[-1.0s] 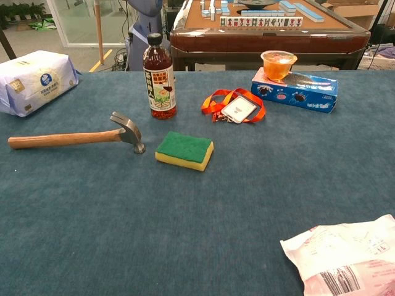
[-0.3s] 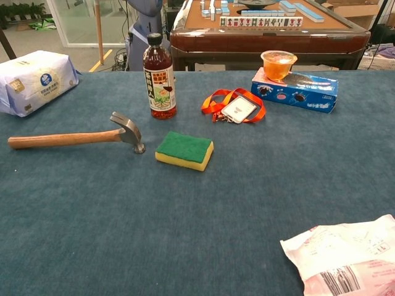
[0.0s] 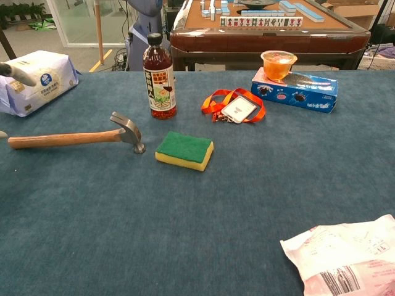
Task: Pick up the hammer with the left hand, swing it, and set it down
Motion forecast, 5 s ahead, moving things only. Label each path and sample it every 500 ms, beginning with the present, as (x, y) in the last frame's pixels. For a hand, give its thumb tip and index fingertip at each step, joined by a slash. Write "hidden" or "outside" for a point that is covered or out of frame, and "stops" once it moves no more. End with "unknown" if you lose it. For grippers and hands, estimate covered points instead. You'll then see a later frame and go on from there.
claw hammer with wooden handle: (81, 137) (81, 137) (81, 137) (82, 137) (82, 136) (81, 136) (79, 134) (99, 119) (107, 94) (129, 106) (141, 119)
left robot hand: (7, 136)/(35, 84) (65, 140)/(86, 111) (88, 144)/(102, 128) (92, 143)/(104, 131) (90, 140)/(100, 131) (89, 141)/(96, 132) (90, 139)/(98, 131) (101, 126)/(112, 118) (106, 101)/(117, 98) (126, 111)/(136, 109) (137, 124)/(145, 121)

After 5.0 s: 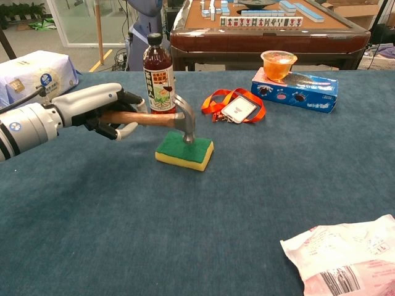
claw hammer with wooden handle: (141, 119) (135, 112) (102, 69) (131, 120) (123, 109) (96, 79) (115, 115) (115, 116) (94, 123) (77, 152) (77, 152)
left robot hand: (137, 124)/(145, 121) (131, 117)/(139, 115) (109, 72)/(125, 74) (128, 125)/(137, 122) (124, 114)/(133, 119) (106, 83)/(118, 88) (117, 121)/(125, 125) (115, 123)/(122, 128) (98, 128)/(112, 121) (73, 130)/(91, 88) (23, 112)/(36, 65)

